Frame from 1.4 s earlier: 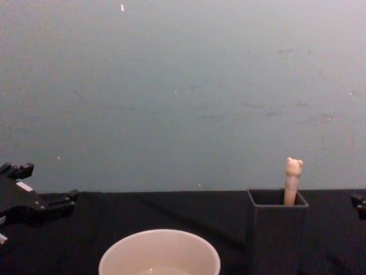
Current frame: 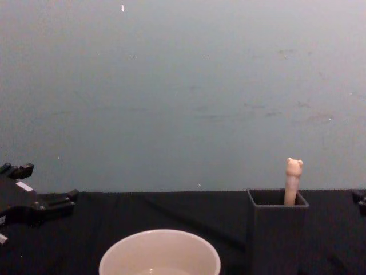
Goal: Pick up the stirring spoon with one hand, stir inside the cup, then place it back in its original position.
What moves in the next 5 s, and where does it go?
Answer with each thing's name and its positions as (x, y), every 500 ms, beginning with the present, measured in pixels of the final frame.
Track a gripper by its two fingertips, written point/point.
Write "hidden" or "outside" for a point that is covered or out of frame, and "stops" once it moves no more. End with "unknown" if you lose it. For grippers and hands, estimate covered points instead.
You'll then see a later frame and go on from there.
metal spoon with bear-shaped handle: (288, 217) (288, 217) (288, 217) (288, 217) (288, 217) (288, 217) (288, 217) (288, 217) (290, 216) (293, 216) (293, 210)
dark rectangular utensil holder: (276, 236) (276, 236) (276, 236) (276, 236) (276, 236) (276, 236) (276, 236) (276, 236) (278, 235) (282, 234) (283, 233)
robot's right gripper: (359, 195)/outside (357, 179)/outside (321, 184)/(360, 164) (290, 181)/(329, 165) (276, 181)/(315, 167) (270, 177)/(308, 164) (270, 179)/(307, 166) (272, 177)/(303, 166) (282, 173)/(296, 169) (286, 173)/(294, 170) (285, 167)/(293, 165)

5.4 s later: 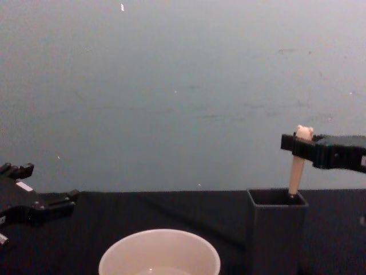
metal spoon with bear-shaped handle: (292, 193) (294, 161) (289, 124) (258, 125) (226, 154) (203, 185) (188, 214) (169, 235) (146, 249) (151, 231) (179, 228)
robot's right gripper: (287, 142)/(296, 140) (295, 107)/(304, 107) (293, 70)/(301, 71) (263, 64)/(272, 66) (219, 98)/(228, 99) (197, 125)/(206, 124) (178, 161)/(187, 157) (156, 182)/(165, 178) (128, 198)/(138, 193) (130, 182)/(139, 177) (164, 175)/(173, 171)

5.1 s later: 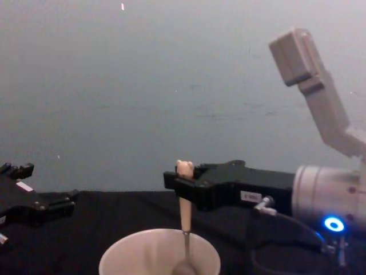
metal spoon with bear-shaped handle: (186, 228) (184, 246) (164, 236) (162, 229) (185, 223) (183, 234) (159, 235) (161, 223) (178, 225) (181, 236) (156, 235)
robot's right gripper: (170, 179)/(179, 174) (169, 197)/(177, 191) (144, 194)/(153, 189) (144, 171)/(153, 168) (174, 168)/(182, 165) (178, 180)/(186, 175) (138, 186)/(147, 181) (143, 170)/(152, 166) (173, 176)/(181, 171) (168, 187)/(176, 181) (135, 183)/(144, 178)

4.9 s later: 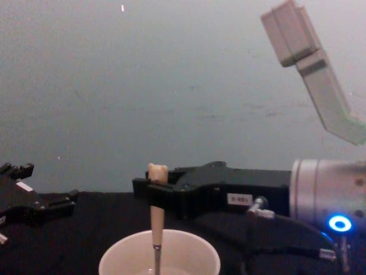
metal spoon with bear-shaped handle: (157, 238) (152, 222) (180, 219) (183, 216) (181, 214) (183, 201) (207, 150) (243, 124) (274, 117) (278, 148) (281, 179)
robot's right gripper: (140, 186)/(149, 180) (135, 173)/(145, 169) (165, 169)/(174, 165) (170, 186)/(178, 180) (160, 175)/(169, 170) (170, 147)/(179, 144) (200, 96)/(209, 95) (243, 63)/(251, 64) (280, 58)/(288, 58) (287, 88)/(295, 87) (275, 127)/(282, 125)

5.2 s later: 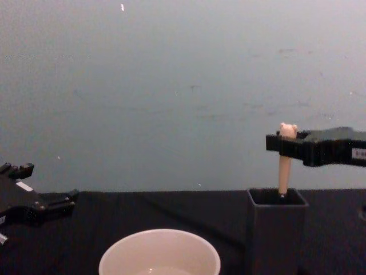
metal spoon with bear-shaped handle: (283, 191) (281, 207) (282, 212) (282, 214) stops
robot's right gripper: (272, 142)/(280, 139) (269, 165)/(277, 162) (271, 169)/(278, 166) (270, 172)/(278, 169) (270, 171)/(278, 168) (267, 172)/(280, 167) (258, 176)/(286, 163) (258, 167)/(294, 152) (309, 88)/(356, 82) (342, 156)/outside (341, 202)/outside

